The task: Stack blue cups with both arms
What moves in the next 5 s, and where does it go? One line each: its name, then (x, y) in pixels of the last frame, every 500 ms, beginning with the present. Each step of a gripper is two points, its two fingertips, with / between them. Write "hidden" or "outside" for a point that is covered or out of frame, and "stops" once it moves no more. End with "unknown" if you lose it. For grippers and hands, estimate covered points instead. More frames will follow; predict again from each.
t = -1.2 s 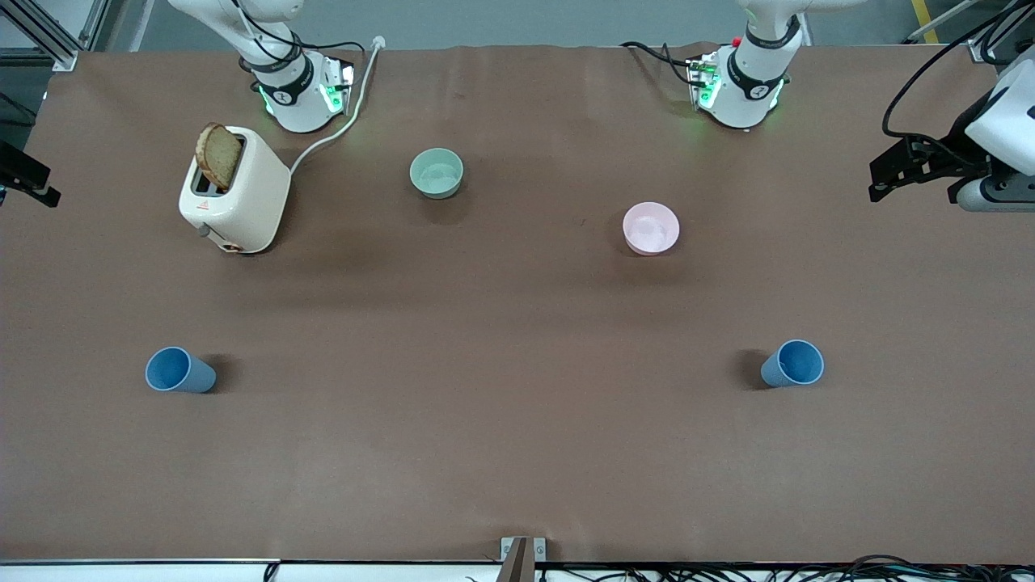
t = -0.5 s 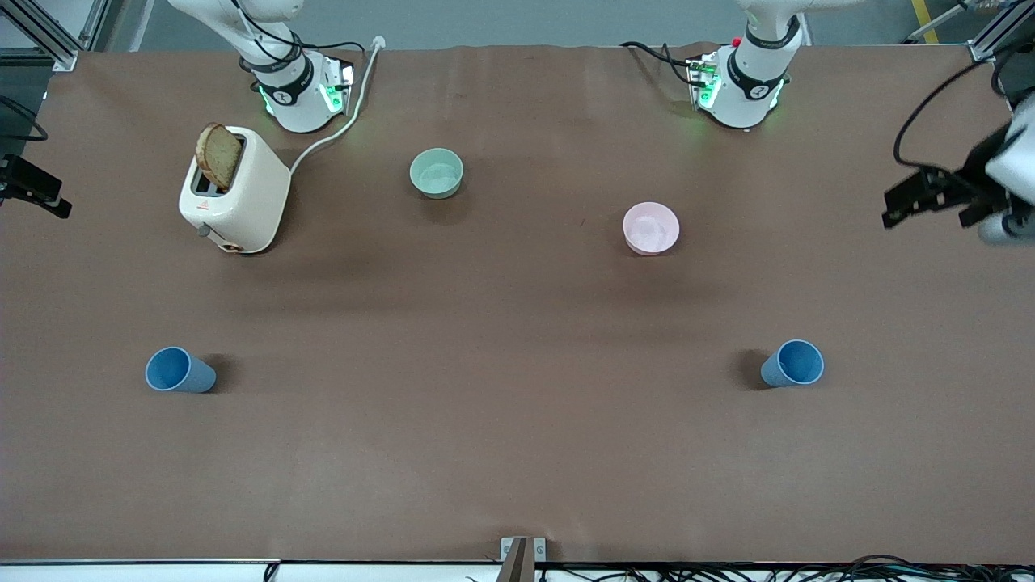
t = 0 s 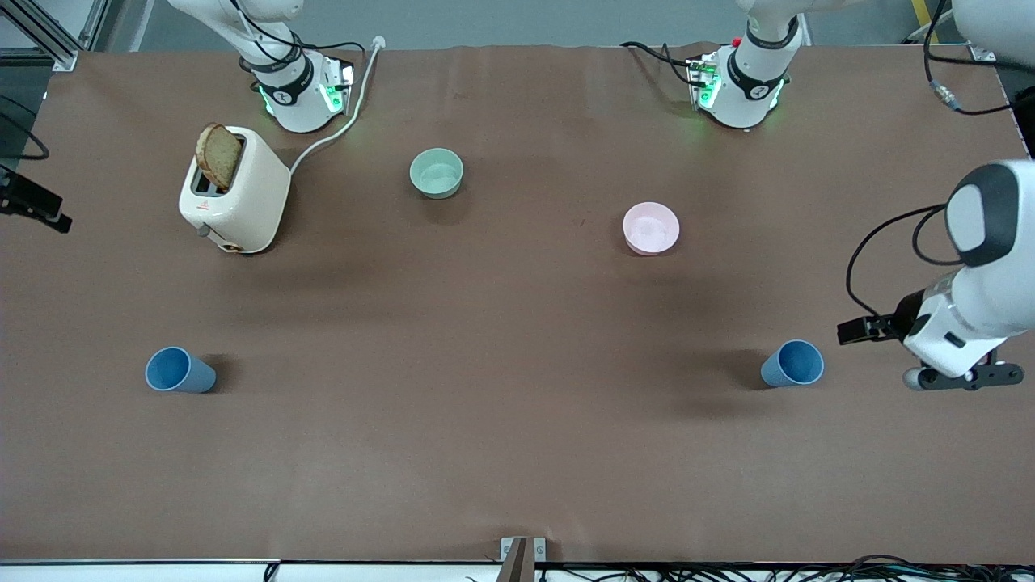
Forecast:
blue cup: (179, 370) (179, 370) (179, 370) (179, 370) (179, 370) (185, 368) (205, 345) (288, 298) (421, 265) (488, 276) (519, 276)
blue cup: (792, 364) (792, 364) (792, 364) (788, 365) (716, 343) (603, 314) (536, 299) stops
robot's left gripper: (843, 339)/(898, 334) (819, 350)/(862, 345) (805, 363)/(830, 360) (810, 364)/(812, 364) (750, 348)/(753, 348) (595, 303)/(598, 303) (546, 295)/(550, 294) (554, 321)/(590, 308) (747, 315)/(805, 292) (886, 256)/(960, 247) (910, 192)/(989, 190)
robot's right gripper: outside/(66, 226) (23, 284)/(84, 288) (97, 347)/(148, 350) (125, 369)/(170, 366) (141, 373)/(168, 371) (155, 374)/(158, 374) (168, 348)/(170, 348) (250, 299)/(252, 299) (397, 264)/(400, 264) (471, 280)/(473, 280) (502, 274)/(505, 274)

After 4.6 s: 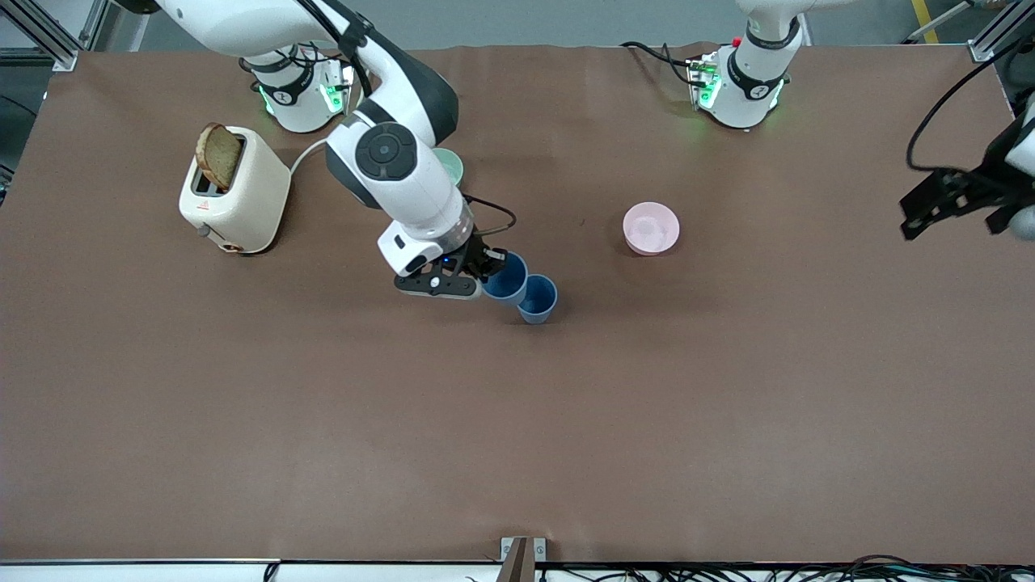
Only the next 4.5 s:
blue cup: (505, 278) (525, 276) (533, 276) (536, 289) stops
robot's left gripper: (909, 233)/(987, 227) (897, 194)/(972, 193) (876, 195)/(949, 196) (877, 195)/(950, 196) (877, 195)/(950, 196) (877, 195)/(950, 196) (878, 196)/(950, 196) (878, 196)/(950, 196) (877, 196)/(950, 196) (869, 194)/(941, 195)
robot's right gripper: (482, 278)/(484, 278) (504, 274)/(507, 274) (510, 272)/(512, 272) (503, 277)/(515, 278) (474, 286)/(521, 288) (296, 288)/(354, 302) (100, 255)/(163, 266) (10, 196)/(79, 206) outside/(63, 187) outside/(69, 188)

